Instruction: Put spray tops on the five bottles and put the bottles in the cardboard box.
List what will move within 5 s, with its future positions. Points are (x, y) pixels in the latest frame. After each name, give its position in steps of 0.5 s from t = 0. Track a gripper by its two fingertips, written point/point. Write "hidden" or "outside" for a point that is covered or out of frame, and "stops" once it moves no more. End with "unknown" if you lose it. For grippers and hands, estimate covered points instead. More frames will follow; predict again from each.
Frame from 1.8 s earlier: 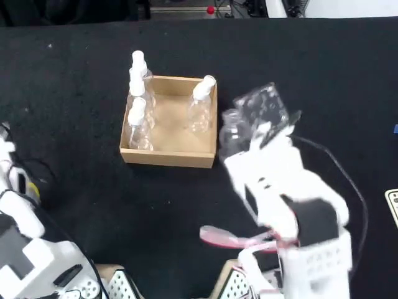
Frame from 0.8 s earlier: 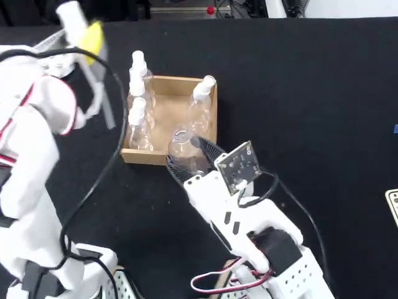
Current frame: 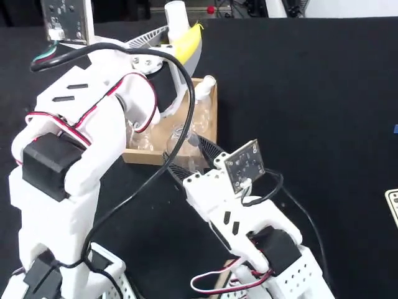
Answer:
clear plastic bottle: (185, 151) (186, 151) (186, 151) (185, 150) (189, 148) (199, 143) (214, 132) (246, 117) (294, 118) (318, 127) (336, 135)
white spray top: (180, 36) (171, 38) (169, 45) (172, 66) (177, 88) (193, 99) (213, 97) (252, 81) (305, 83) (331, 96) (350, 109)
left gripper: (200, 24)/(177, 26) (191, 27)/(167, 29) (188, 36)/(165, 38) (189, 62)/(167, 62) (167, 79)/(141, 79) (119, 70)/(81, 72) (81, 83)/(37, 81) (71, 118)/(28, 109) (78, 130)/(35, 122) (78, 132)/(35, 124) (78, 134)/(36, 126)
right gripper: (164, 153)/(192, 134) (165, 154)/(192, 134) (164, 154)/(192, 134) (163, 151)/(192, 134) (167, 147)/(198, 131) (178, 139)/(211, 125) (193, 123)/(227, 114) (225, 106)/(261, 101) (274, 106)/(312, 105) (301, 114)/(336, 117) (322, 122)/(354, 128)

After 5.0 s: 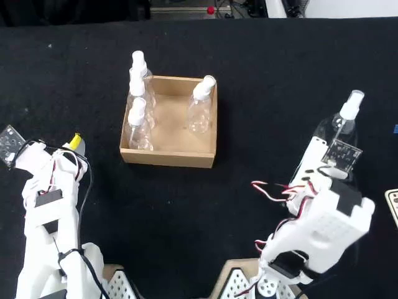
clear plastic bottle: (336, 135) (333, 139) (338, 141) (338, 147) (338, 152) (337, 151) (325, 139) (278, 125) (220, 124) (206, 127) (202, 132)
white spray top: (350, 109) (346, 115) (353, 116) (354, 124) (356, 130) (354, 128) (335, 114) (284, 99) (223, 100) (208, 106) (203, 111)
right gripper: (322, 122)/(354, 128) (318, 126)/(351, 131) (321, 126)/(358, 136) (328, 124)/(368, 139) (333, 122)/(376, 142) (330, 124)/(369, 140) (312, 119)/(346, 126) (259, 108)/(296, 108) (201, 109)/(232, 102) (188, 113)/(217, 106) (186, 119)/(212, 112)

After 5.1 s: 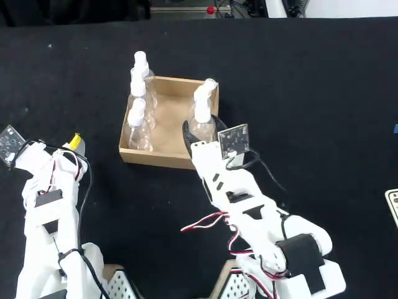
clear plastic bottle: (201, 133) (198, 133) (194, 133) (192, 134) (193, 135) (192, 137) (193, 141) stops
white spray top: (202, 111) (198, 112) (194, 112) (192, 113) (192, 114) (192, 117) (197, 122) (193, 125) stops
left gripper: (78, 134)/(36, 126) (78, 134)/(36, 126) (78, 134)/(36, 126) (78, 134)/(36, 126) (78, 134)/(36, 126) (78, 134)/(36, 126) (78, 134)/(36, 126) (78, 134)/(36, 126) (78, 134)/(36, 126) (72, 150)/(42, 141) (77, 153)/(59, 150)
right gripper: (185, 121)/(211, 114) (181, 121)/(207, 114) (178, 121)/(203, 114) (175, 122)/(201, 114) (175, 123)/(201, 114) (174, 126)/(200, 116) (176, 128)/(210, 115) (176, 128)/(213, 113) (175, 115)/(214, 100) (184, 110)/(217, 95) (223, 145)/(242, 137)

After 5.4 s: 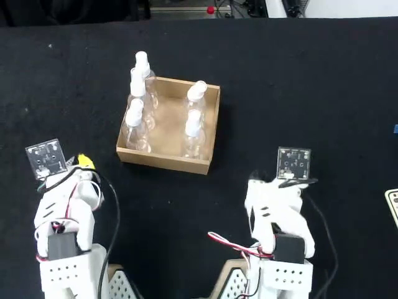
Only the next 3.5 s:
left gripper: (81, 154)/(72, 157) (80, 190)/(72, 190) (73, 199)/(66, 199) stops
right gripper: (254, 172)/(262, 171) (257, 190)/(266, 189) stops

